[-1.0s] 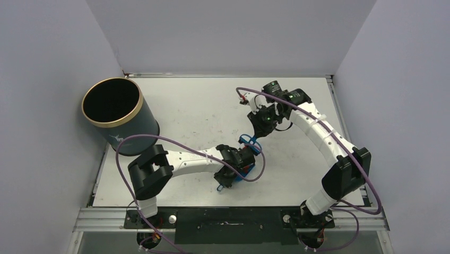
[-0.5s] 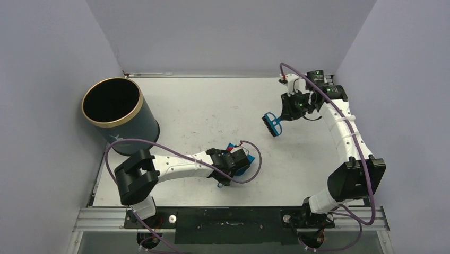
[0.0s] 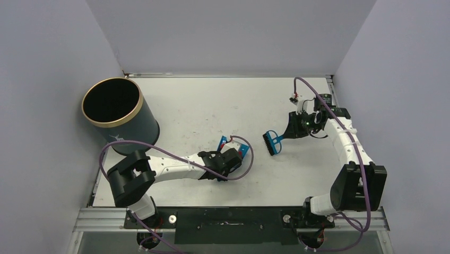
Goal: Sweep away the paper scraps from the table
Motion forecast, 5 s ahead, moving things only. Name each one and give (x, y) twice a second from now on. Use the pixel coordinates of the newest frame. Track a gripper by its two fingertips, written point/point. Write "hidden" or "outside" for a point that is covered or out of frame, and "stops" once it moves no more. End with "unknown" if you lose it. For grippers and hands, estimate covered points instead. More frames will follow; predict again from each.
blue dustpan: (231, 153) (231, 153) (217, 136) (199, 116) (166, 95) (146, 76) (128, 72) (121, 68) (153, 74) (201, 113) (209, 162)
blue hand brush: (274, 142) (265, 150) (264, 149) (264, 149) (264, 149) (264, 149) (264, 149) (264, 149) (264, 149) (262, 157) (257, 178)
red paper scraps: (231, 149) hidden hidden (201, 119) (163, 97) (150, 81) hidden hidden hidden hidden hidden
robot's left gripper: (220, 172)/(224, 174) (220, 171)/(224, 172) (219, 160)/(223, 162) (190, 138)/(194, 138) (167, 122)/(171, 121) (152, 92)/(154, 90) (142, 87)/(141, 84) (134, 80)/(131, 78) (172, 79)/(173, 77) (203, 143)/(207, 143) (198, 180)/(202, 181)
robot's right gripper: (284, 136)/(286, 136) (277, 145)/(278, 144) (278, 144)/(279, 143) (278, 144)/(279, 144) (278, 145)/(279, 144) (278, 145)/(279, 144) (278, 145)/(280, 144) (278, 145)/(280, 144) (278, 145)/(280, 145) (279, 145)/(279, 144) (268, 166)/(268, 166)

